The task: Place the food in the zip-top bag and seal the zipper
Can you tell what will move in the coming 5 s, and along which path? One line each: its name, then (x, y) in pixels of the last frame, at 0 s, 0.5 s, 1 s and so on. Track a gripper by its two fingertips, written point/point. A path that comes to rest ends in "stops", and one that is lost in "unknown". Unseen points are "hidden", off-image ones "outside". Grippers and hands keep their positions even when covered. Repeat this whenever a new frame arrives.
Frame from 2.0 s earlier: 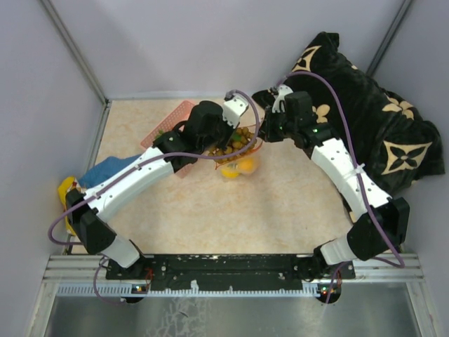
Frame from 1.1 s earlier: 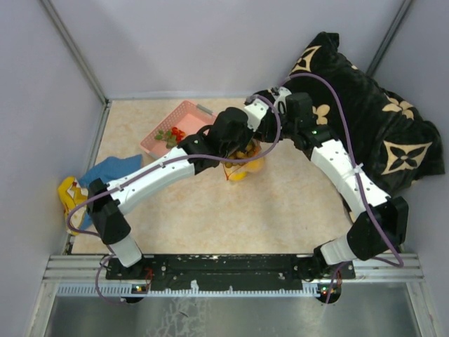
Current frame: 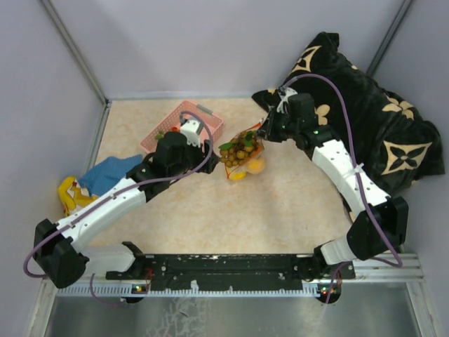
robot's left gripper: (206, 154)/(220, 159) (214, 169)/(222, 170) (223, 169)/(228, 170) (226, 171)/(230, 171) (231, 171)/(231, 171) (227, 155)/(227, 155) (226, 144)/(226, 144) (227, 153)/(227, 153) (227, 150)/(227, 150) (229, 151)/(229, 151) (231, 148)/(231, 148)
robot's right gripper: (257, 133)/(257, 133) (257, 133)/(257, 133) (257, 133)/(258, 133) (257, 133)/(258, 133) (257, 133)/(258, 133) (264, 134)/(264, 134) (268, 134)/(269, 134) (262, 135)/(269, 133) (254, 136)/(260, 130) (243, 145)/(248, 140) (249, 149)/(255, 142)

